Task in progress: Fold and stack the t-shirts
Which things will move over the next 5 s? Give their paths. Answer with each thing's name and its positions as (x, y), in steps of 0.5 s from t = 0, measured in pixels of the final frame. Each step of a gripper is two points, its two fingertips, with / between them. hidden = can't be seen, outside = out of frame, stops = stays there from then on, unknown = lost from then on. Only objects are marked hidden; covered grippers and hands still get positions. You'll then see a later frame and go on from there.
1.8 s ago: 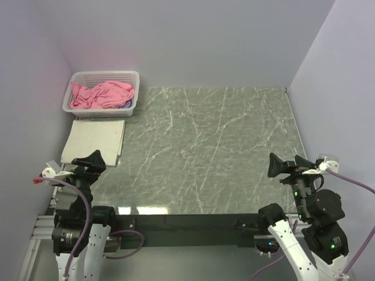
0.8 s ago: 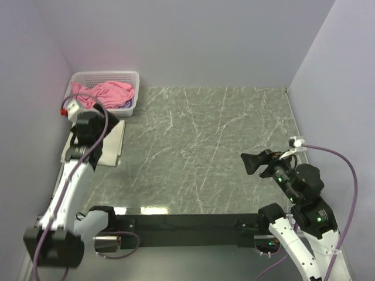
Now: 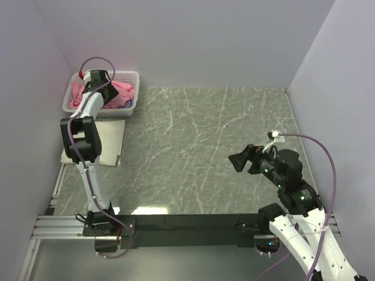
pink t-shirt: (103, 95) (104, 93) (107, 90) (200, 107) (216, 150) (217, 152) (217, 152) (218, 151) (203, 149) (200, 151) (203, 154)
robot's left gripper: (102, 104)/(113, 95) (107, 99)/(107, 99) (117, 63)/(117, 63) (190, 73)/(190, 73) (157, 135)/(174, 133) (171, 165)/(185, 162) (178, 167)/(186, 165) (179, 165)/(179, 165) (166, 131)/(166, 131) (162, 127)/(162, 127) (160, 125)/(174, 123)
robot's right gripper: (229, 156)/(245, 155) (227, 157)/(242, 157) (229, 156)/(245, 156) (240, 149)/(257, 149) (233, 153)/(251, 154) (236, 160)/(252, 166) (249, 161)/(262, 171) (253, 168)/(253, 168) (267, 132)/(267, 132) (271, 127)/(271, 127) (258, 131)/(258, 131)

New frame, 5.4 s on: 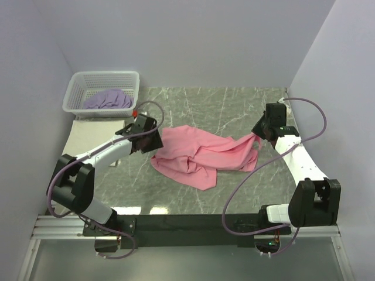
pink t-shirt: (202, 155) (202, 155) (202, 155) (202, 155) (202, 155) (203, 151) (201, 125) (198, 119) (197, 142) (196, 158) (196, 161)
robot's left gripper: (153, 149)/(162, 145) (156, 154)/(163, 151) (156, 157)/(163, 153) (159, 153)/(162, 152) (161, 151)/(163, 150) (154, 145)/(154, 145) (122, 64)/(122, 64) (84, 53)/(84, 53) (28, 58)/(28, 58) (140, 78)/(140, 78) (150, 97)/(150, 97)
robot's right gripper: (256, 130)/(256, 130) (255, 132)/(255, 132) (255, 133)/(255, 133) (256, 131)/(256, 131) (256, 131)/(256, 131) (257, 132)/(257, 132) (273, 93)/(273, 93) (305, 82)/(305, 82) (325, 97)/(325, 97) (260, 111)/(260, 111) (249, 118)/(249, 118)

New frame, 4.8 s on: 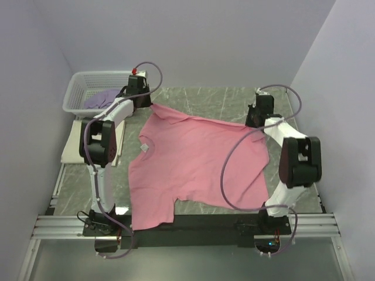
pink t-shirt: (195, 164) (197, 158) (200, 154) (200, 154) (200, 154) (200, 161) stops
robot's left gripper: (150, 103)/(150, 103) (149, 90)/(150, 90) (140, 89)/(156, 85) (150, 135)/(165, 132) (147, 174)/(157, 170) (143, 191)/(149, 186) (144, 167)/(161, 159) (152, 170)/(169, 165) stops
robot's right gripper: (249, 122)/(249, 122) (252, 109)/(253, 110) (255, 98)/(267, 102) (239, 137)/(250, 141) (236, 150)/(247, 155) (245, 132)/(253, 137) (244, 121)/(250, 126) (243, 119)/(249, 124) (260, 104)/(265, 109) (249, 120)/(255, 122) (251, 120)/(255, 120)

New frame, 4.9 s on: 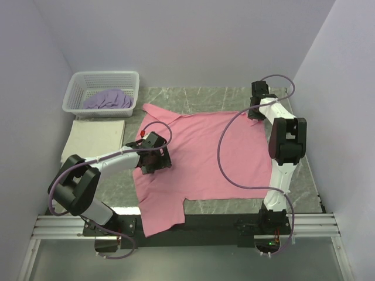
robot's left gripper: (153, 172)/(170, 167) (156, 171)/(172, 166) (155, 172)/(171, 167) (151, 170)/(167, 164) (151, 124)/(162, 118) (157, 120)/(166, 115) (160, 119)/(163, 117) (167, 108)/(168, 108) (177, 95)/(184, 92) (167, 97)/(181, 92) (163, 111)/(176, 103)
robot's right gripper: (253, 119)/(257, 120) (247, 121)/(252, 122) (252, 120)/(252, 120) (257, 111)/(257, 111) (256, 112)/(256, 112) (254, 114)/(254, 114) stops

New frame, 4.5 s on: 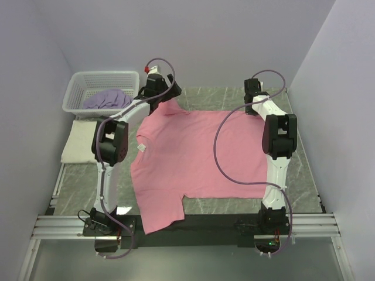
robot's left gripper: (167, 97)/(181, 91) (163, 112)/(176, 103) (165, 115)/(176, 107) (170, 112)/(173, 110) (179, 97)/(179, 97) (171, 99)/(183, 97) (145, 104)/(156, 103) (144, 112)/(153, 113) (148, 113)/(153, 113) (149, 112)/(149, 112) (147, 108)/(147, 108)
robot's right gripper: (255, 114)/(255, 114) (254, 115)/(254, 115) (254, 116)/(254, 116) (254, 116)/(254, 116) (254, 116)/(254, 116) (254, 116)/(254, 116) (255, 117)/(255, 117) (255, 118)/(255, 118) (256, 119)/(256, 119) (264, 115)/(264, 115) (267, 112)/(267, 112)

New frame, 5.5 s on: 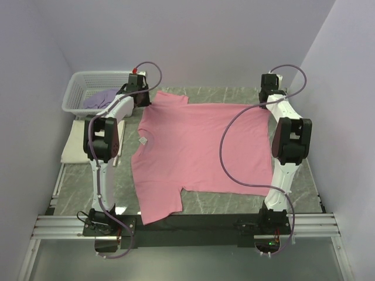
pink t-shirt: (199, 150) (198, 154) (198, 157) (198, 160) (198, 162) stops
robot's left gripper: (148, 104)/(148, 104) (145, 102)/(145, 102) (143, 115)/(143, 115) (142, 118)/(142, 118) (141, 126)/(141, 126) (142, 131)/(142, 131) (142, 134)/(143, 134) (133, 132)/(148, 128) (125, 139)/(143, 134) (120, 143)/(138, 138) (120, 143)/(137, 138)
robot's right gripper: (270, 108)/(270, 108) (272, 111)/(272, 111) (273, 123)/(273, 123) (274, 125)/(274, 125) (273, 132)/(273, 132) (272, 139)/(272, 139) (268, 143)/(272, 144) (262, 145)/(270, 150) (266, 144)/(269, 157) (266, 140)/(265, 153) (267, 144)/(267, 149)

